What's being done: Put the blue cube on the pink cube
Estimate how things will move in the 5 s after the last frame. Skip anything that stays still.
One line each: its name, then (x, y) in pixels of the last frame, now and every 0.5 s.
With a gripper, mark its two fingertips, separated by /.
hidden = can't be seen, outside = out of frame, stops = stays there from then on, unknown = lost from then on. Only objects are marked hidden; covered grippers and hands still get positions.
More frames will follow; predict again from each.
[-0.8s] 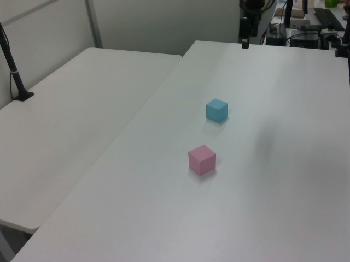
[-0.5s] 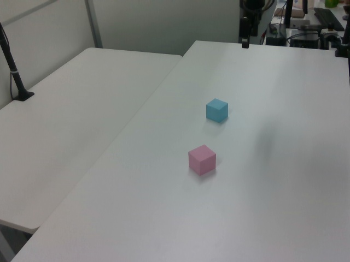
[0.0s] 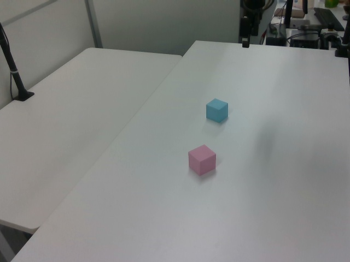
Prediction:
blue cube: (217, 110) (217, 110) (217, 110) (217, 110) (217, 110) (217, 110) (217, 110) (217, 110) (214, 110) (209, 117) (202, 144)
gripper: (255, 36)/(247, 47) (255, 36)/(247, 47) (251, 39)/(243, 50) (241, 55)/(233, 66) (231, 76)/(221, 87) (227, 92)/(214, 103) (226, 96)/(213, 106) (225, 103)/(213, 114) (220, 103)/(213, 111) (214, 113)/(210, 123) (206, 139)/(202, 150)

